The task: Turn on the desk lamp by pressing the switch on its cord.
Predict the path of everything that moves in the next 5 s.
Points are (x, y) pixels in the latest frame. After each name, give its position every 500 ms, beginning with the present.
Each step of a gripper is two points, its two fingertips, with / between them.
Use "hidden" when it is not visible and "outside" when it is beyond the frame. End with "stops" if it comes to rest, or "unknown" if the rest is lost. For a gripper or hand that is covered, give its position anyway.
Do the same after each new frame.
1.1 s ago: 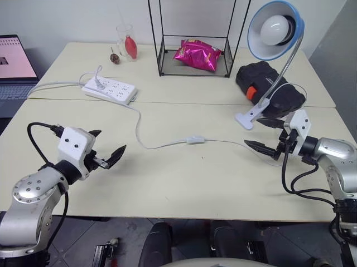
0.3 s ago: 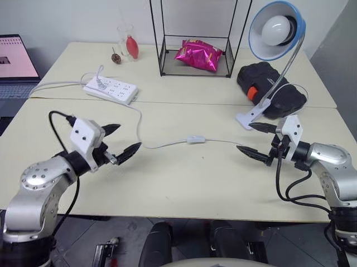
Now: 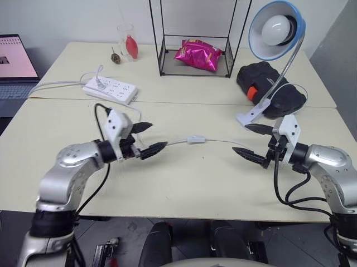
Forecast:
white inline cord switch: (195, 140) (195, 140) (196, 140) (196, 141) (199, 133) (205, 126) stops
left gripper: (153, 124)/(168, 142) (179, 130)/(189, 144) (188, 136)/(196, 148) (192, 138)/(196, 145) (195, 131)/(198, 138) (200, 125)/(204, 132) (202, 123)/(206, 130) (201, 123)/(206, 130) (201, 123)/(206, 131) (200, 123)/(204, 131) (199, 124)/(203, 132)
right gripper: (244, 126)/(231, 147) (242, 130)/(228, 152) (243, 134)/(229, 156) (243, 136)/(228, 158) (234, 147)/(219, 166) (212, 134)/(208, 141) (206, 123)/(207, 129) (202, 118)/(205, 126) (203, 120)/(205, 126) (201, 124)/(203, 129) (206, 127)/(205, 133)

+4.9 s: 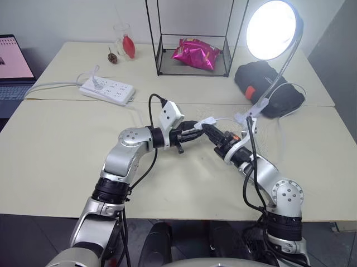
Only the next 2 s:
white inline cord switch: (205, 123) (199, 131) (196, 142) stops
left gripper: (200, 123)/(204, 131) (194, 130)/(199, 137) (192, 140)/(196, 147) (186, 130)/(195, 151) (146, 123)/(160, 145)
right gripper: (202, 125)/(204, 129) (227, 144)/(213, 156) (237, 133)/(226, 157) (234, 131)/(224, 156) (240, 121)/(232, 148)

